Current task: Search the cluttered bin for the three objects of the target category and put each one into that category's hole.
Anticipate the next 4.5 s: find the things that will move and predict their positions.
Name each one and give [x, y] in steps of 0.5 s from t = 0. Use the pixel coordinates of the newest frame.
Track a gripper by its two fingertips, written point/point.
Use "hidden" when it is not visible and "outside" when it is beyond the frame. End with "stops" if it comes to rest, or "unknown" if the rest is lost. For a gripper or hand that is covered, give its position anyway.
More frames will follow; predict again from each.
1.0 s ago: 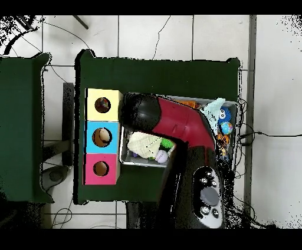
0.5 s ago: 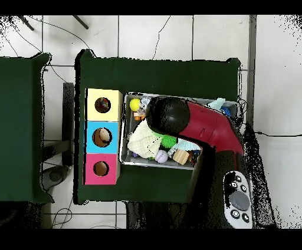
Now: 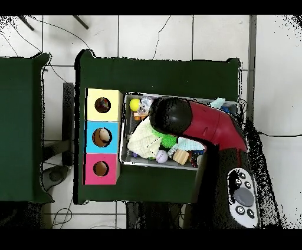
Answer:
gripper: [171, 105]/[171, 105] [169, 104]/[169, 104] [170, 102]/[170, 102] [175, 97]/[175, 97] [180, 88]/[180, 88] [186, 80]/[186, 80] [191, 76]/[191, 76] [195, 74]/[195, 74] [194, 75]/[194, 75] [185, 75]/[195, 75]

